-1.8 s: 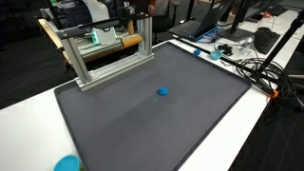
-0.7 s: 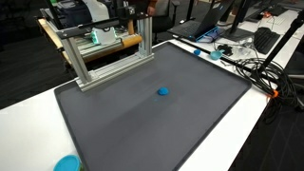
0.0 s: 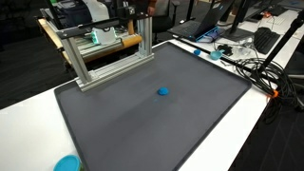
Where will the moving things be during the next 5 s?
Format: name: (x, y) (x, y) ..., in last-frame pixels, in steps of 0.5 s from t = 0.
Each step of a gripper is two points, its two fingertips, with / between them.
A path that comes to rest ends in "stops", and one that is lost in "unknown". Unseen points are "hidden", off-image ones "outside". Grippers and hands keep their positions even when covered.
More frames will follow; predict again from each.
gripper: (113, 3)/(133, 2) (119, 7)/(137, 5) (119, 8)/(137, 7) (122, 11)/(138, 9) (123, 14)/(139, 11) (124, 15)/(138, 12) (123, 14)/(136, 12) (124, 14)/(135, 13) (120, 13)/(135, 11) (120, 13)/(134, 11) (118, 11)/(135, 10)

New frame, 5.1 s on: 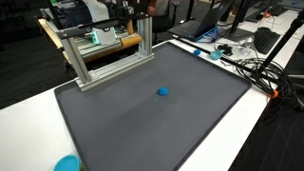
gripper: (118, 10)/(135, 10) (119, 10)/(136, 10) (118, 11)/(135, 10) (122, 11)/(137, 9) (124, 11)/(137, 9) (120, 10)/(134, 9) (123, 11)/(134, 10) (122, 11)/(133, 10) (122, 12)/(133, 10) (123, 14)/(133, 12) (124, 17)/(133, 15)

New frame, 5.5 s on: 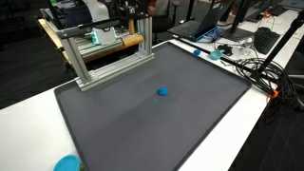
wooden roller: (133, 36) (132, 36) (131, 36) (132, 36) (147, 32) (150, 47) (153, 60) (159, 67) (160, 76) (161, 81) (161, 83)
gripper: (125, 16)/(134, 15) (125, 15)/(134, 14) (125, 16)/(133, 15) (126, 15)/(134, 14) (138, 5)/(147, 4) (146, 14)/(157, 14) (147, 32)/(157, 31) (155, 44)/(164, 42) (155, 57)/(163, 53) (156, 62)/(164, 58) (156, 64)/(164, 61)

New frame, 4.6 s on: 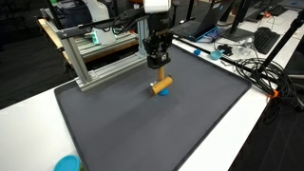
wooden roller: (161, 82) (162, 83) (164, 85) (163, 85) (163, 86) (163, 87) (163, 87) (164, 88) (165, 89) (166, 90) (174, 94)
gripper: (156, 63)/(164, 59) (157, 65)/(164, 61) (160, 67)/(167, 63) (159, 68)/(166, 65) (159, 68)/(166, 65) (161, 69)/(168, 65) (163, 71)/(170, 67) (164, 71)/(170, 67) (163, 73)/(170, 69) (163, 74)/(170, 69) (170, 78)/(177, 73)

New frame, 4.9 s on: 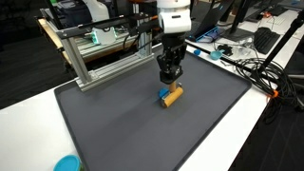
wooden roller: (172, 94) (184, 95) (188, 94) (179, 91) (170, 88) (166, 86) (165, 86) (164, 87) (163, 87) (163, 87) (169, 89)
gripper: (169, 77)/(176, 72) (177, 81)/(184, 76) (187, 70)/(193, 65) (170, 66)/(177, 61) (166, 69)/(173, 65) (163, 70)/(170, 66) (162, 71)/(170, 67) (162, 72)/(170, 68) (161, 73)/(169, 69) (159, 72)/(167, 69) (168, 73)/(176, 69)

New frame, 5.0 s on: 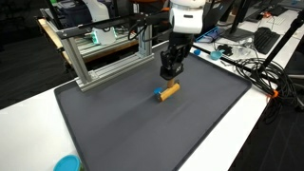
wooden roller: (169, 89) (162, 70) (156, 54) (157, 55) (164, 60) (169, 63) (176, 59) (171, 68) (167, 75) (163, 81) (159, 87)
gripper: (168, 73)/(176, 69) (171, 43)/(175, 38) (162, 36)/(163, 29) (167, 40)/(165, 33) (172, 44)/(167, 38) (179, 46)/(172, 41) (182, 38)/(172, 34) (180, 41)/(169, 38) (164, 61)/(155, 57) (159, 68)/(151, 63) (160, 72)/(153, 67)

